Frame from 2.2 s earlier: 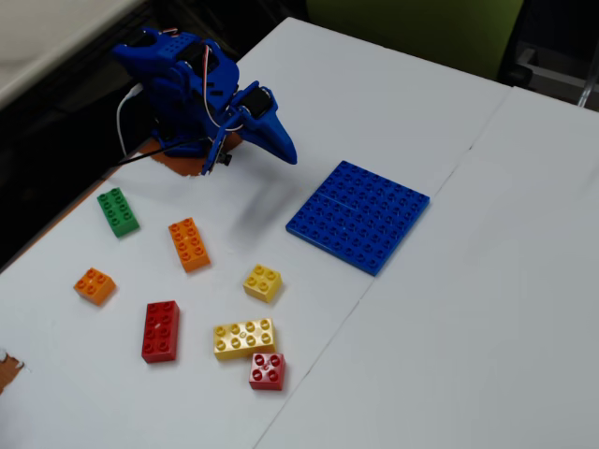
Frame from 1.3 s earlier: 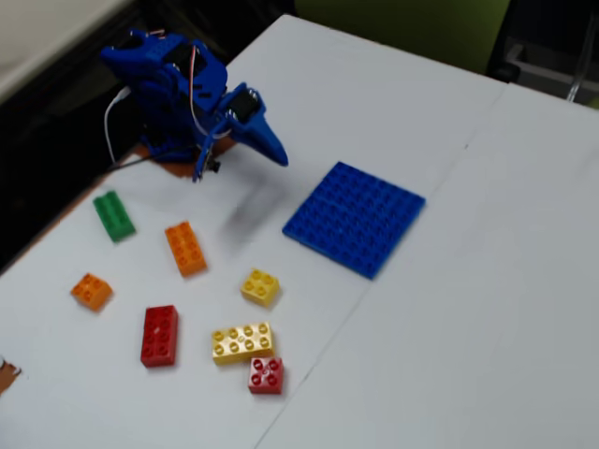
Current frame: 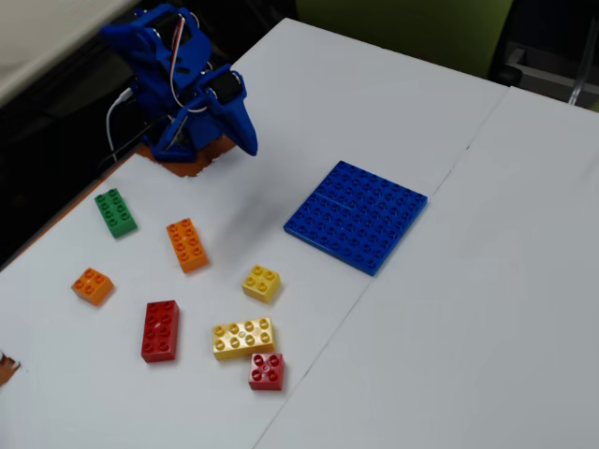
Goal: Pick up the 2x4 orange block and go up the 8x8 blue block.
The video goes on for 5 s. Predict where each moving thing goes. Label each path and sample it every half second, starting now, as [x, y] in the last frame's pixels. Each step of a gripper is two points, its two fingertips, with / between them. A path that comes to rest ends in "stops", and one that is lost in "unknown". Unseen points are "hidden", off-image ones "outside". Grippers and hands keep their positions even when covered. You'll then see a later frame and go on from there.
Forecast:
orange 2x4 block: [187, 245] [187, 245] [187, 245] [187, 245] [187, 245] [187, 245] [187, 245] [187, 245] [186, 245] [184, 245] [219, 211]
gripper: [263, 151]/[263, 151] [225, 140]/[225, 140] [179, 175]/[179, 175] [172, 214]/[172, 223] [175, 223]/[182, 245] [172, 241]/[185, 275] [174, 245]/[188, 278] [176, 245]/[188, 275] [177, 249]/[185, 274] [179, 248]/[184, 265] [197, 223]/[204, 237]

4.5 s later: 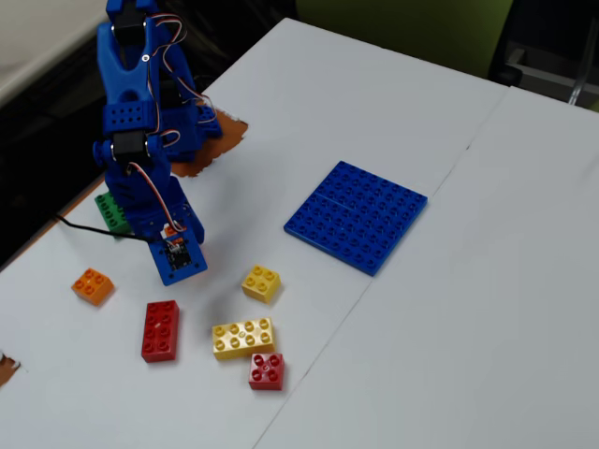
orange 2x4 block: [184, 245] [219, 211] [253, 172] [290, 161] [322, 168] [338, 171] [342, 173] [342, 175] stops
gripper: [179, 248]/[184, 265] [197, 223]/[204, 237] [245, 180]/[259, 188] [282, 170]/[299, 177] [314, 179]/[332, 188] [332, 181]/[349, 191] [334, 183]/[351, 193] stops

